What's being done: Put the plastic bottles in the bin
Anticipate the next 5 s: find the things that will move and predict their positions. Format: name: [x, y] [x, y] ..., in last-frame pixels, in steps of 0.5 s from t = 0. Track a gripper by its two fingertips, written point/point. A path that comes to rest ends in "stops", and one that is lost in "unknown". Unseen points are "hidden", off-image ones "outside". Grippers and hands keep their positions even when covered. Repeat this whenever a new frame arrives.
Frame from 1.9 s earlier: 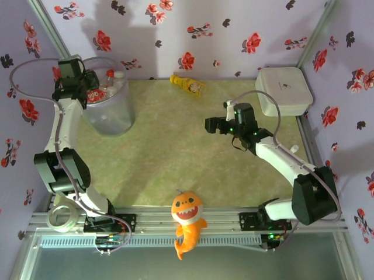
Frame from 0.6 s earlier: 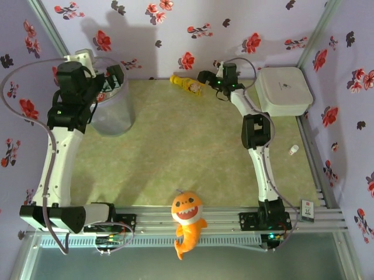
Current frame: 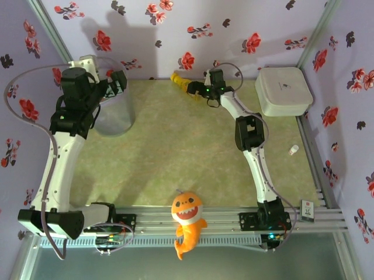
yellow plastic bottle: [187, 86] [189, 86] [192, 94] [197, 110] [196, 108] [192, 108] [189, 106] [179, 75] [131, 47] [90, 43] [73, 49]
robot's left gripper: [96, 78]/[120, 73] [96, 77]/[120, 72] [99, 78]/[122, 72] [132, 87]/[149, 79] [164, 97]/[178, 88] [176, 97]/[183, 89] [178, 94]/[182, 89] [164, 64]/[168, 60] [120, 33]/[123, 27] [37, 30]/[40, 22] [46, 46]/[50, 39]
robot's right gripper: [188, 90]/[201, 93] [190, 93]/[200, 95] [194, 101]/[204, 103] [201, 117]/[210, 119] [200, 120]/[209, 120] [195, 119]/[203, 118] [193, 120]/[201, 118] [197, 112]/[210, 108] [200, 119]/[214, 116] [200, 122]/[214, 120] [201, 125]/[215, 123]

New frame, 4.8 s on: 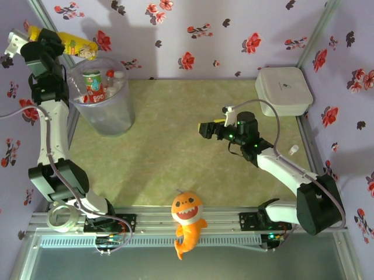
yellow plastic bottle: [68, 44] [80, 56] [91, 65] [95, 68] [94, 67] [96, 72] [99, 73] [101, 71] stops
robot's left gripper: [41, 39]/[44, 32] [59, 47]/[64, 41] [71, 52]/[78, 48] [77, 50]/[85, 47] [78, 45]/[87, 43] [85, 57]/[93, 56] [86, 59]/[97, 59] [93, 61]/[114, 61] [85, 55]/[109, 51] [46, 96]/[60, 82] [65, 107]/[72, 96]

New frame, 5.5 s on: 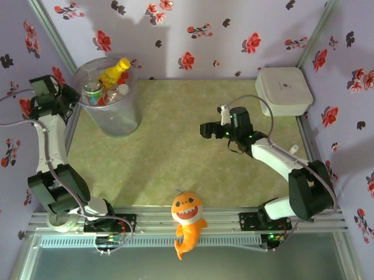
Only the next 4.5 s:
yellow plastic bottle: [113, 74] [137, 74] [161, 74] [185, 74] stops
translucent plastic bin: [109, 97] [131, 96] [152, 95] [173, 94] stops
robot's left gripper: [74, 95]/[75, 95] [110, 81]/[110, 81] [143, 77]/[143, 76] [130, 86]/[146, 77] [93, 127]/[114, 119] [94, 133]/[114, 127] stops
robot's right gripper: [202, 127]/[218, 124] [211, 122]/[227, 121] [227, 121]/[245, 125] [229, 120]/[248, 124] [248, 121]/[269, 125] [251, 127]/[271, 130] [253, 128]/[273, 132] [256, 127]/[276, 132] stops

